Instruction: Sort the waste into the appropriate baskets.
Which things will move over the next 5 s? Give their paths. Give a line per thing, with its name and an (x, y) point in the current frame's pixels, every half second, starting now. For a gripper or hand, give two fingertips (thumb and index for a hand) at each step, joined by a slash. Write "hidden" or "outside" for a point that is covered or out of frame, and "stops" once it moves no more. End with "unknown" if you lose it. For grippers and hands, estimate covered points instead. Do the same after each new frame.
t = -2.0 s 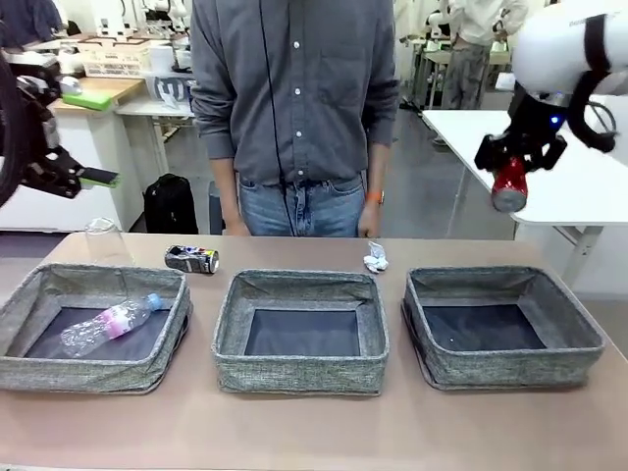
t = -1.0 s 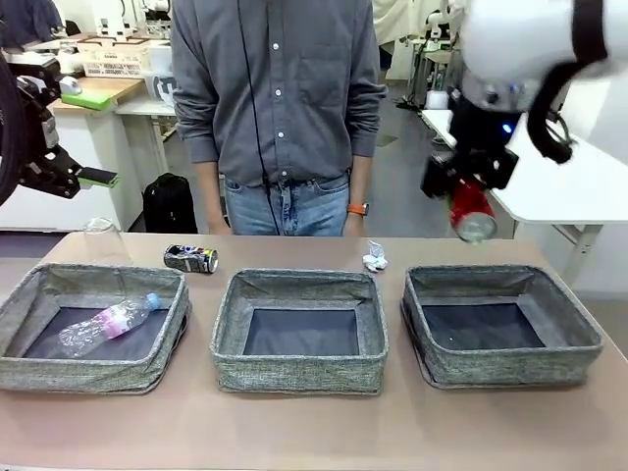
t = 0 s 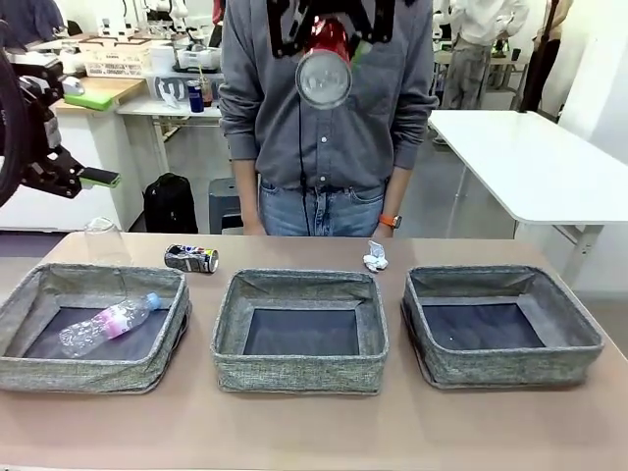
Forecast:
crushed red can: (326, 63) (336, 47) (341, 41) (341, 41) (341, 41) (341, 41) (341, 41) (335, 77) (318, 166) (308, 267) (314, 280)
hand on the left: (266, 243)/(259, 257) (260, 243)/(253, 256) (252, 243)/(245, 256) stops
hand on the right: (369, 247)/(373, 262) (361, 246)/(364, 261) (355, 245)/(360, 260) (351, 237)/(356, 252) (338, 206)/(342, 223) (306, 209)/(323, 237) (299, 218)/(322, 252) stops
robot's right gripper: (346, 79)/(319, 82) (359, 63)/(331, 66) (358, 64)/(330, 68) (358, 64)/(330, 68) (358, 64)/(330, 68) (358, 64)/(330, 68) (358, 64)/(330, 68) (358, 64)/(330, 68) (325, 165)/(305, 171) (290, 264)/(274, 269) (299, 270)/(284, 276)

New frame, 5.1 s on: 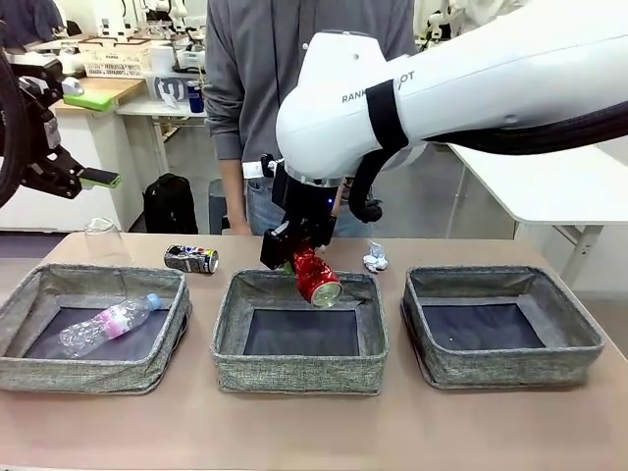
crushed red can: (316, 278) (287, 309) (316, 339) (314, 341) (307, 344) stops
hand on the left: (253, 242)/(246, 256) (251, 242)/(244, 256) (250, 242)/(243, 256) (247, 242)/(240, 256) (232, 243)/(225, 257) (231, 244)/(224, 258) (240, 244)/(234, 257) (257, 243)/(250, 256) (270, 228)/(264, 236) (186, 213)/(150, 222) (170, 212)/(128, 222)
hand on the right: (301, 218)/(323, 252) (301, 218)/(323, 253) (302, 218)/(324, 253) (310, 213)/(325, 244) (344, 237)/(352, 255) (350, 244)/(355, 259) (354, 246)/(359, 261) (363, 248)/(368, 263) stops
robot's right gripper: (303, 265)/(281, 274) (312, 258)/(276, 273) (315, 256)/(277, 272) (310, 252)/(270, 264) (344, 188)/(321, 149) (401, 215)/(393, 156) stops

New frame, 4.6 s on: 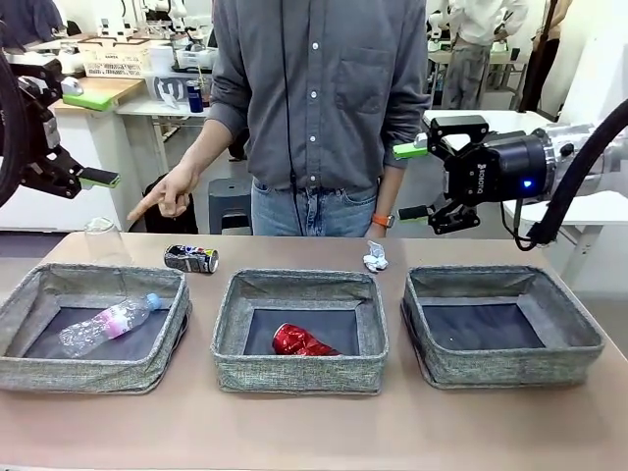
robot's left gripper: (109, 110)/(118, 177) (109, 111)/(119, 177) (17, 126)/(62, 149) outside outside outside (3, 119)/(25, 101) (64, 184)/(66, 158) (60, 183)/(63, 158) (64, 214)/(70, 192) (65, 240)/(73, 219)

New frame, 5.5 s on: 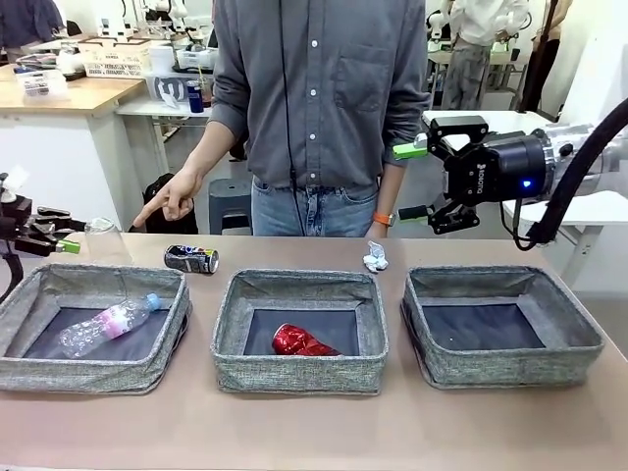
clear plastic cup: (107, 245) (107, 245) (107, 245) (107, 246) (108, 244) (96, 226) (39, 156) (46, 171) (81, 187) (106, 168) (162, 165)
hand on the left: (174, 215)/(134, 226) (174, 215)/(136, 227) (175, 216)/(137, 228) (175, 217)/(138, 230) (176, 217)/(139, 231) (183, 219)/(150, 233) (218, 231)/(203, 244) (225, 238)/(217, 252) (224, 240)/(216, 254) (230, 240)/(223, 253) (244, 240)/(237, 254)
hand on the right: (364, 247)/(369, 262) (364, 247)/(369, 262) (364, 247)/(369, 262) (364, 247)/(369, 262) (365, 247)/(370, 262) (363, 247)/(368, 262) (351, 245)/(356, 260) (339, 241)/(345, 256) (339, 241)/(345, 255) (346, 243)/(351, 258) (357, 246)/(362, 261)
robot's left gripper: (81, 249)/(91, 228) (106, 249)/(114, 228) (114, 248)/(121, 228) (120, 246)/(125, 233) (123, 244)/(125, 236) (121, 232)/(122, 227) (60, 142)/(60, 137) (64, 167)/(61, 167) (74, 185)/(71, 185) (89, 176)/(85, 178) (201, 154)/(190, 157)

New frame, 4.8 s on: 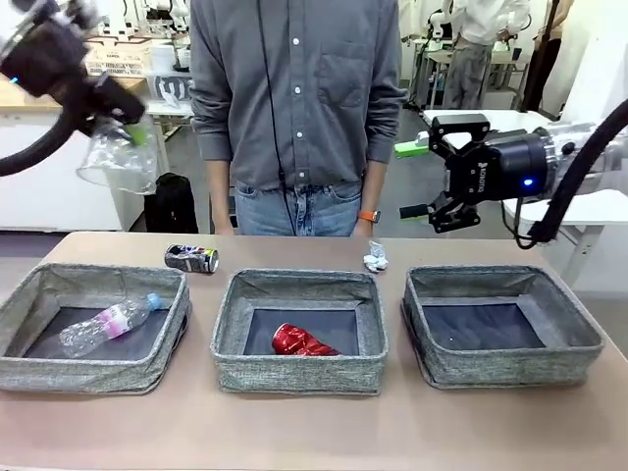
clear plastic cup: (121, 156) (223, 178) (232, 115) (266, 79) (299, 47) (300, 49) (294, 93) (298, 74) stops
hand on the left: (234, 239)/(228, 253) (257, 240)/(250, 254) (258, 241)/(251, 255) (254, 241)/(247, 255) (252, 241)/(245, 255) (252, 241)/(245, 255) (252, 241)/(245, 255) (252, 241)/(245, 255) (252, 231)/(247, 246) (240, 198)/(234, 215) (173, 227)/(132, 248)
hand on the right: (350, 244)/(355, 259) (367, 248)/(372, 263) (370, 248)/(375, 263) (367, 248)/(372, 263) (365, 247)/(370, 262) stops
robot's left gripper: (157, 147)/(150, 150) (258, 173)/(245, 175) (270, 124)/(255, 127) (302, 89)/(285, 95) (323, 60)/(306, 68) (323, 63)/(306, 71) (315, 106)/(298, 112) (319, 89)/(302, 96) stops

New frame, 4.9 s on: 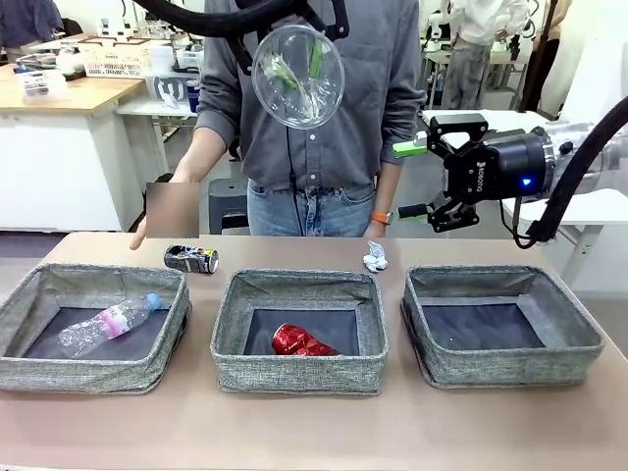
clear plastic cup: (298, 75) (297, 76) (273, 98) (169, 179) (78, 248) (72, 269) (82, 279) (106, 315) (116, 337) (110, 337) (110, 337)
plastic bottle with blue cap: (109, 325) (109, 325) (109, 325) (109, 325) (109, 325) (109, 325) (107, 322) (98, 310) (92, 302) stops
hand on the left: (173, 227)/(132, 247) (174, 226)/(132, 248) (175, 225)/(132, 248) (173, 225)/(130, 248) (172, 227)/(129, 249) (171, 227)/(129, 249) (171, 226)/(129, 249) (172, 223)/(130, 248) (205, 213)/(180, 231) (241, 215)/(239, 225) (225, 239)/(217, 253)
hand on the right: (362, 246)/(367, 261) (362, 245)/(367, 260) (362, 245)/(367, 260) (362, 245)/(367, 260) (362, 245)/(367, 260) (362, 245)/(367, 260) (362, 245)/(367, 260) (363, 245)/(368, 260) (361, 245)/(366, 260) (352, 243)/(358, 257) (343, 240)/(349, 255)
robot's left gripper: (319, 90)/(302, 96) (319, 90)/(302, 96) (310, 103)/(293, 108) (187, 193)/(173, 194) (106, 253)/(92, 256) (99, 265)/(85, 269) (117, 257)/(68, 270) (119, 248)/(66, 263) (123, 242)/(69, 258) (179, 174)/(154, 213) (163, 133)/(164, 186)

